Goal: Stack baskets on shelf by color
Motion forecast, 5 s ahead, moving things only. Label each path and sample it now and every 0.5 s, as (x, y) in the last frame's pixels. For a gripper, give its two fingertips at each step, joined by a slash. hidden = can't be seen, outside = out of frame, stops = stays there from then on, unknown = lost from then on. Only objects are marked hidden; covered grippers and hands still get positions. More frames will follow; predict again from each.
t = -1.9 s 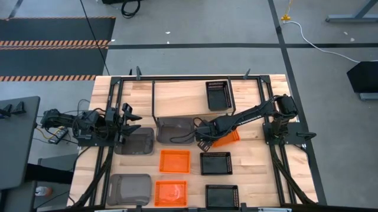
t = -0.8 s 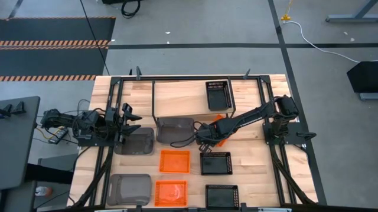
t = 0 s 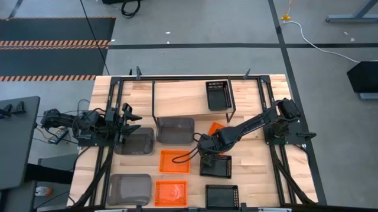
orange basket: (217, 138) (217, 139) (217, 140) (217, 140) (216, 140) (216, 141) (212, 142) (204, 144) (195, 138) (191, 122) (191, 110)
black basket: (216, 165) (216, 166) (216, 167) (216, 167) (216, 168) (216, 168) (215, 169) (213, 175) (211, 179) stops
robot's right gripper: (210, 152)/(210, 151) (210, 152)/(211, 152) (210, 153)/(211, 153) (211, 153)/(211, 153) (211, 154)/(211, 154) (211, 155)/(211, 154) (208, 156)/(208, 155) (199, 162)/(199, 161) (197, 153)/(197, 152) (190, 137)/(189, 136) (189, 119)/(189, 118)

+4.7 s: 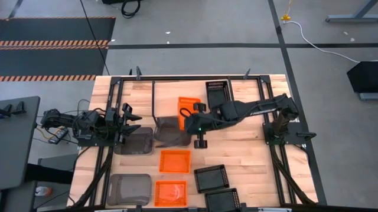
orange basket: (190, 114) (191, 107) (192, 101) (193, 98) stops
robot's right gripper: (189, 129)/(189, 128) (189, 118)/(189, 117) (189, 113)/(189, 113) (191, 112)/(191, 111) (191, 114)/(191, 110) (189, 112)/(189, 107) (185, 111)/(185, 106) (169, 105)/(170, 100) (162, 106)/(164, 101) (178, 136)/(179, 131) (200, 167)/(199, 161)

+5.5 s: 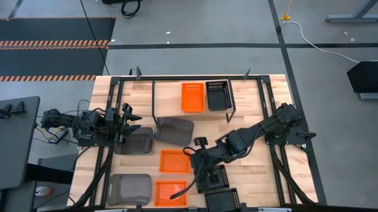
robot's left gripper: (142, 118)/(140, 125) (142, 118)/(140, 125) (142, 118)/(140, 125) (142, 118)/(140, 125) (142, 118)/(140, 125) (142, 118)/(140, 125) (140, 117)/(138, 124) (139, 119)/(135, 125) (139, 128)/(135, 135) (139, 127)/(135, 133) (141, 122)/(138, 129)
robot's right gripper: (195, 170)/(194, 164) (204, 175)/(202, 169) (209, 158)/(206, 153) (197, 145)/(193, 141) (189, 141)/(186, 138) (191, 139)/(187, 136) (187, 141)/(183, 138) (191, 140)/(187, 136) (196, 141)/(192, 136) (195, 140)/(191, 136) (190, 147)/(190, 147)

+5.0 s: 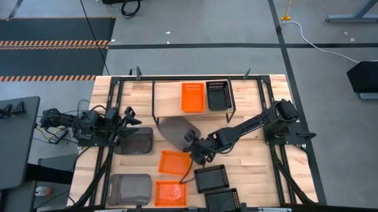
grey translucent basket: (180, 134) (164, 136) (148, 121) (162, 94) (159, 90) (165, 92) (168, 92) (169, 90) (169, 91) (171, 93) (172, 96)
orange basket: (175, 163) (173, 171) stops
robot's left gripper: (141, 122)/(138, 129) (142, 120)/(139, 127) (128, 115)/(123, 121) (117, 122)/(112, 130) (124, 122)/(119, 130) stops
robot's right gripper: (190, 147)/(190, 147) (178, 154)/(178, 154) (167, 128)/(167, 128) (168, 118)/(168, 118) (169, 108)/(169, 108) (174, 106)/(174, 104) (173, 110)/(172, 105) (183, 104)/(182, 98) (182, 107)/(181, 101) (182, 107)/(181, 101) (180, 115)/(179, 109)

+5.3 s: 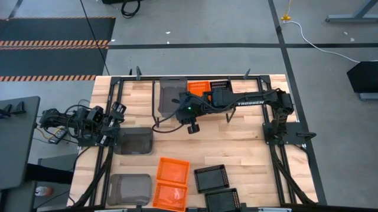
robot's left gripper: (124, 120)/(120, 128) (124, 120)/(120, 128) (125, 119)/(120, 128) (137, 109)/(136, 116) (155, 118)/(154, 125) (158, 122)/(160, 130) (156, 107)/(160, 114) (172, 123)/(174, 130) (164, 131)/(166, 138) (147, 136)/(152, 140) (149, 138)/(155, 141)
robot's right gripper: (178, 118)/(177, 113) (174, 113)/(173, 110) (173, 112)/(172, 109) (171, 120)/(170, 113) (191, 152)/(190, 146) (177, 148)/(176, 142) (172, 128)/(171, 122) (174, 138)/(174, 133) (170, 153)/(168, 147) (168, 146)/(167, 140) (184, 142)/(183, 136)

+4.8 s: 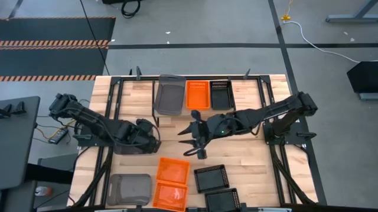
grey translucent basket: (133, 141) (132, 140) (132, 138) (132, 131) (142, 127) (142, 125) (148, 113) (155, 99) (162, 85) (164, 86) (166, 87)
robot's left gripper: (149, 137)/(155, 141) (151, 138)/(156, 140) (152, 145)/(152, 145) (146, 145)/(146, 145) (150, 146)/(150, 146) (149, 143)/(149, 143) (145, 135)/(145, 135) (149, 120)/(149, 120) (162, 111)/(162, 112) (168, 103)/(168, 103) (167, 105)/(167, 106)
robot's right gripper: (178, 142)/(178, 135) (184, 137)/(184, 130) (187, 139)/(187, 133) (192, 146)/(192, 139) (193, 149)/(193, 142) (193, 148)/(193, 142) (192, 148)/(192, 141) (192, 145)/(192, 139) (190, 141)/(190, 135) (190, 142)/(191, 136) (191, 145)/(192, 138)

